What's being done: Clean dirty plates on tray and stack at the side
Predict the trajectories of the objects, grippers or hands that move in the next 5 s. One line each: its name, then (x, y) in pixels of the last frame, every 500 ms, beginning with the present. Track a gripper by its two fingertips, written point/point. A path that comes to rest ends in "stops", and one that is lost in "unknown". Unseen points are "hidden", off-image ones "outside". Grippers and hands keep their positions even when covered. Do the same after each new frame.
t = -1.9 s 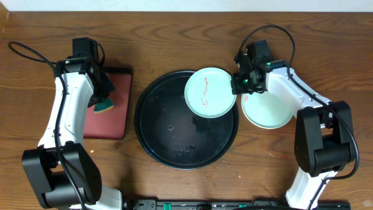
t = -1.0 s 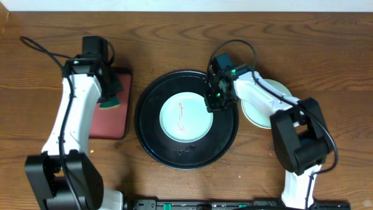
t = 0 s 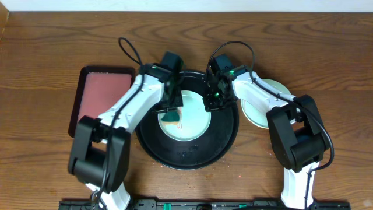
pale green plate: (184, 116) (184, 116) (184, 116) (183, 116) (183, 115) (183, 115) (183, 114) (182, 114) (182, 114) (182, 113) (184, 107)
green and yellow sponge: (171, 111) (181, 118) (188, 119) (187, 120) (175, 118) (188, 114) (174, 113) (160, 107) (147, 100) (132, 93) (111, 90)
robot's left gripper: (172, 108)/(173, 108) (184, 120)/(185, 120) (187, 112)/(188, 112) (183, 116)/(184, 116) (174, 117)/(175, 117) (194, 112)/(195, 113) (170, 110)/(172, 110) (187, 120)/(188, 120) (170, 105)/(171, 105) (130, 88)/(131, 88) (112, 86)/(113, 85)

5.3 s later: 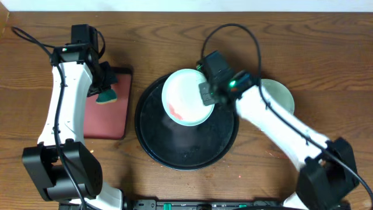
pale green plate: (188, 97) (184, 83) (192, 83) (193, 86) (256, 81) (273, 97) (270, 102) stops
green and yellow sponge: (104, 91) (104, 91) (104, 91) (104, 91) (104, 92) (104, 92) (103, 91) (103, 93) (111, 104) stops
robot's left gripper: (104, 86)/(105, 85) (102, 86)/(104, 85) (102, 86)/(104, 85) (103, 87)/(104, 86) (103, 86)/(104, 85) (103, 86)/(104, 85) (103, 86)/(104, 85) (103, 88)/(104, 88) (101, 100)/(120, 96) (84, 78)/(108, 73) (84, 78)/(108, 72)
robot's right gripper: (213, 89)/(213, 89) (206, 86)/(206, 86) (208, 83)/(208, 83) (214, 84)/(214, 84) (290, 83)/(290, 83) (302, 105)/(302, 105) (287, 104)/(296, 108) (263, 101)/(277, 104) (259, 101)/(280, 104) (261, 82)/(291, 87) (285, 67)/(323, 71)

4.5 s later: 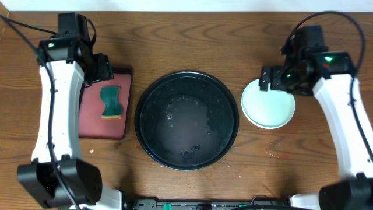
robot's left gripper: (84, 78)/(108, 73) (84, 78)/(108, 72) (84, 78)/(108, 72) (84, 78)/(108, 72) (84, 78)/(108, 73) (84, 78)/(108, 73) (84, 78)/(108, 73) (84, 78)/(108, 73) (87, 69)/(111, 64) (89, 97)/(115, 93) (94, 117)/(119, 115)
robot's right gripper: (261, 82)/(291, 87) (285, 67)/(323, 71) (300, 74)/(341, 78) (288, 94)/(323, 96) (278, 118)/(309, 120) stops

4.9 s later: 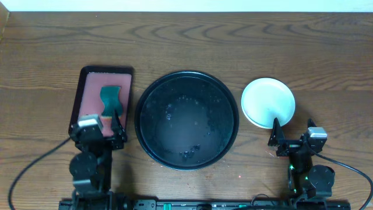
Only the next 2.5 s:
robot's left gripper: (92, 115)/(117, 113) (96, 119)/(120, 117) (98, 121)/(122, 119) stops

